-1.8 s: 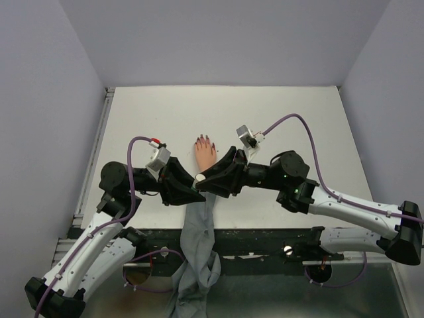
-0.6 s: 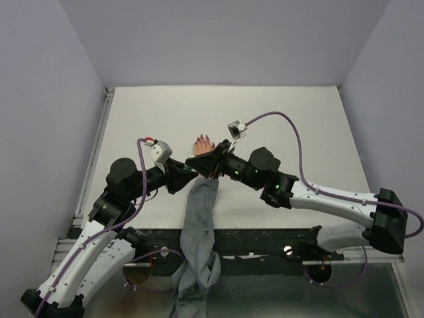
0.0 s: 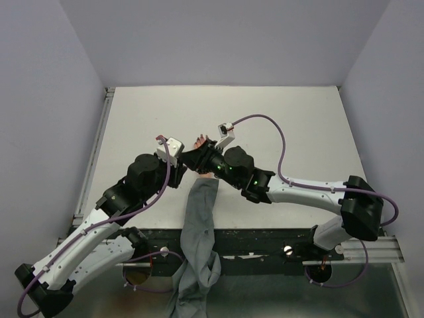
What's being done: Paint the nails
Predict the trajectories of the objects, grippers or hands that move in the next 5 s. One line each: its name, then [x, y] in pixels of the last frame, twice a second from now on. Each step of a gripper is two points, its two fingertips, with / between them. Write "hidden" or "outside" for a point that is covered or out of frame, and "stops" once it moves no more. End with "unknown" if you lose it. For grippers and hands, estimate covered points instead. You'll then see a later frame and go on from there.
robot's left gripper: [181, 164]/[187, 167] [179, 164]/[185, 167] [180, 161]/[186, 164] [201, 170]/[203, 176] [208, 177]/[209, 183] [208, 176]/[210, 181] [201, 167]/[204, 171] [198, 165]/[201, 169] [207, 173]/[208, 178] [206, 172]/[208, 177] [198, 164]/[201, 169]
robot's right gripper: [178, 156]/[182, 156] [177, 156]/[181, 157] [187, 156]/[197, 158] [210, 165]/[217, 158] [199, 174]/[205, 161] [196, 176]/[201, 161] [196, 176]/[200, 162] [198, 170]/[204, 160] [193, 164]/[200, 155] [188, 167]/[194, 158] [189, 166]/[195, 157]

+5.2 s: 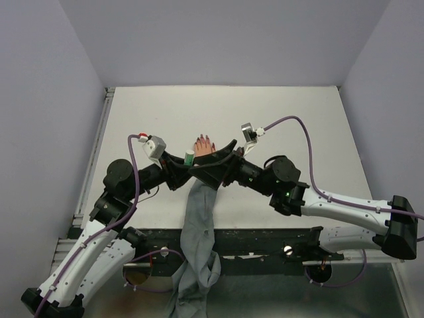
green nail polish bottle with white cap: [188, 160] [189, 161] [200, 170] [195, 165] [194, 166] [199, 172] [199, 174] [199, 174] [199, 175] [198, 172] hidden
robot's left gripper: [196, 162]/[200, 167] [199, 166]/[202, 170] [208, 174]/[210, 179] [206, 171]/[208, 176] [200, 164]/[203, 169] [207, 178]/[208, 184] [207, 180]/[208, 186] [208, 181]/[208, 187] [208, 181]/[208, 187] [206, 177]/[207, 183] [198, 172]/[202, 177]
robot's right gripper: [190, 169]/[194, 159] [198, 159]/[205, 152] [191, 164]/[197, 154] [189, 168]/[193, 157] [195, 165]/[202, 156] [199, 168]/[207, 156] [195, 179]/[200, 168] [196, 177]/[200, 170] [197, 176]/[200, 171] [197, 171]/[200, 167] [193, 166]/[197, 164]

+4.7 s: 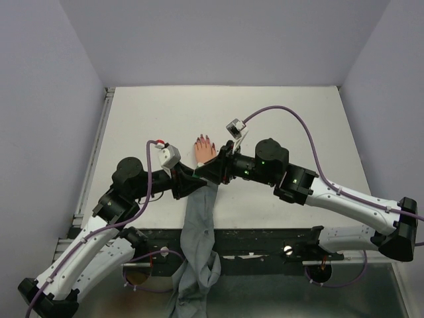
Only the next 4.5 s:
green nail polish bottle with white cap: [197, 171] hidden hidden hidden hidden hidden hidden hidden hidden [256, 172]
robot's left gripper: [204, 175]/[207, 181] [196, 171]/[200, 176] [191, 164]/[206, 182] [178, 154]/[196, 168] [175, 153]/[193, 166] [172, 152]/[192, 164] [168, 150]/[189, 161] [155, 148]/[178, 154] [138, 146]/[162, 145] [132, 144]/[156, 140]
robot's right gripper: [196, 169]/[200, 166] [192, 165]/[196, 164] [207, 155]/[211, 154] [244, 159]/[249, 159] [253, 163]/[258, 163] [254, 167]/[259, 168] [248, 166]/[265, 168] [240, 152]/[261, 153] [273, 131]/[293, 137] [283, 133]/[304, 138]

